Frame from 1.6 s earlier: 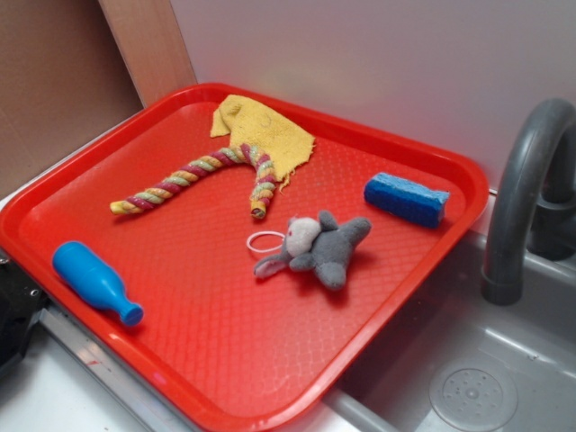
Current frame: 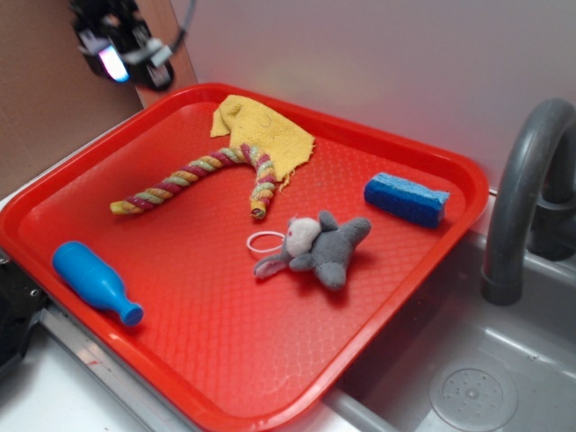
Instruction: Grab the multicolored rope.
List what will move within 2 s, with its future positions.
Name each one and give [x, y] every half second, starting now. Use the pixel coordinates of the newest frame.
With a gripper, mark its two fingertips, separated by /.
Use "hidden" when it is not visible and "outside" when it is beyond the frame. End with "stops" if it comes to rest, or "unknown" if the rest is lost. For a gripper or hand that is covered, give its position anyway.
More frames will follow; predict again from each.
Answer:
robot's right gripper: [112, 83]/[146, 91] [138, 144]/[168, 162] [145, 178]/[175, 198] [152, 188]/[171, 204] [137, 178]/[152, 189]

